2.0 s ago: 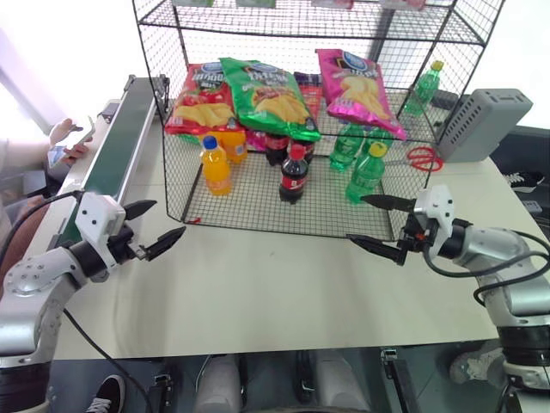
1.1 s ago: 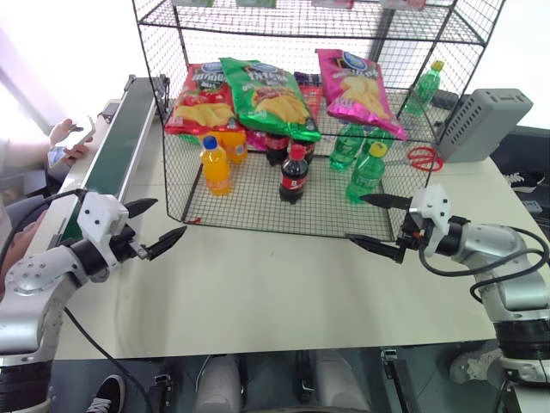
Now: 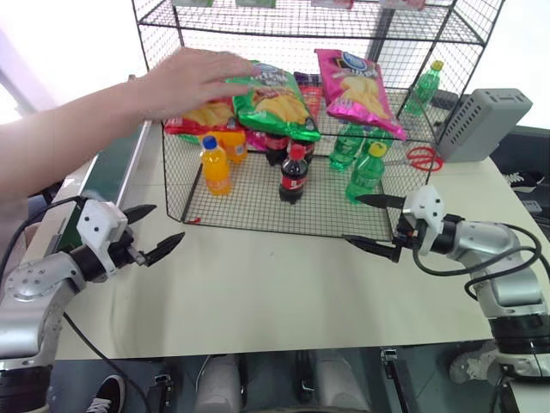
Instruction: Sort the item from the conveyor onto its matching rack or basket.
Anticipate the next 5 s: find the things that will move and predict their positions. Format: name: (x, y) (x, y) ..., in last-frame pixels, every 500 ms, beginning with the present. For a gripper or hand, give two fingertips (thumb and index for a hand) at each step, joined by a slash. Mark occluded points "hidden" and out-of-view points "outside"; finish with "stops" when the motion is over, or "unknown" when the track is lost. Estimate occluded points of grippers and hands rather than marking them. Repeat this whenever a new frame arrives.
pink chip bag: (357, 91) (357, 91) (301, 114) (102, 92) (83, 79) (112, 87) (136, 94) (137, 99) (125, 120) (114, 144) (99, 172)
left gripper: (157, 206)/(186, 232) (157, 206)/(186, 233) (157, 207)/(186, 234) (161, 207)/(189, 234) (160, 209)/(188, 236) (158, 211)/(186, 238) (156, 211)/(183, 238) (152, 208)/(180, 236) (136, 214)/(168, 242) (57, 222)/(90, 258) (46, 231)/(77, 265)
right gripper: (355, 198)/(341, 235) (352, 198)/(339, 236) (352, 197)/(339, 234) (349, 196)/(336, 234) (347, 196)/(334, 233) (346, 195)/(332, 230) (346, 194)/(332, 226) (347, 186)/(330, 218) (343, 196)/(329, 230) (298, 225)/(297, 264) (294, 225)/(291, 265)
hand on the right: (250, 88)/(262, 71) (343, 68)/(348, 51) (280, 83)/(304, 67) (57, 37)/(68, 27) (59, 54)/(73, 35) (115, 76)/(123, 63) (157, 95)/(163, 87) (154, 102)/(156, 88) outside outside outside
bystander's right hand: outside outside outside outside outside outside outside (87, 145)/(104, 134) (76, 146)/(94, 140) stops

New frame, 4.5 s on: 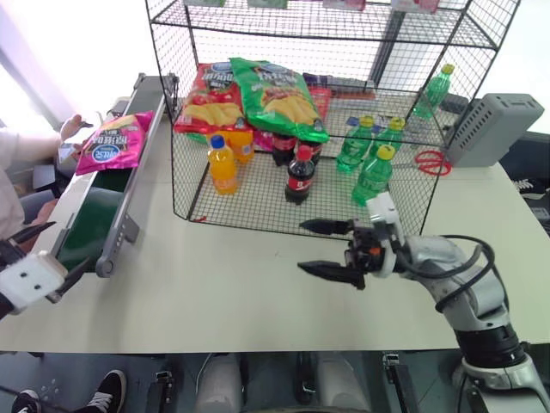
pink chip bag: (114, 144) (99, 172) (83, 200) (72, 216) (63, 228) (111, 217) (176, 224) (242, 230) (274, 223) (321, 183) (353, 144)
left gripper: (57, 222)/(90, 258) (46, 231)/(77, 265) (36, 239)/(64, 273) (44, 239)/(62, 259) (57, 240)/(62, 242) (95, 226)/(99, 229) (159, 225)/(163, 228) (223, 225)/(227, 226) (212, 213)/(220, 231) (212, 199)/(221, 221) (214, 187)/(227, 213)
right gripper: (298, 225)/(297, 264) (294, 225)/(291, 265) (290, 226)/(285, 265) (291, 223)/(286, 262) (293, 219)/(287, 259) (295, 226)/(291, 258) (296, 233)/(294, 257) (297, 241)/(297, 256) (320, 241)/(319, 246) (363, 204)/(360, 208) (399, 159)/(396, 164)
hand on the right: outside outside outside outside (81, 164)/(84, 148) (84, 161)/(89, 146) (85, 162)/(90, 147) (85, 163)/(90, 148) (89, 153)/(93, 143) stops

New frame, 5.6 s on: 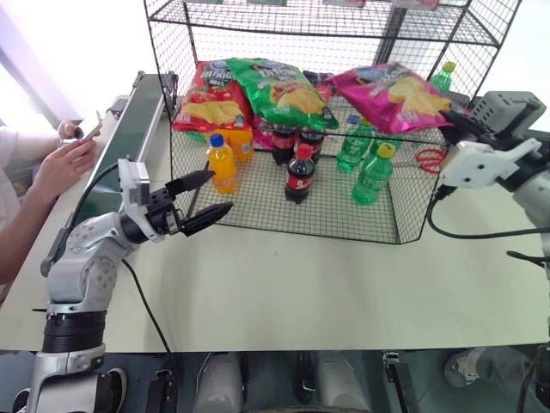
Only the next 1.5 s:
pink chip bag: (393, 98) (386, 92) (373, 96) (363, 99)
left gripper: (216, 172)/(234, 203) (216, 177)/(235, 209) (214, 182)/(234, 214) (213, 186)/(233, 218)
right gripper: (443, 105)/(439, 112) (432, 106)/(422, 119) (416, 113)/(399, 136) (400, 117)/(378, 149)

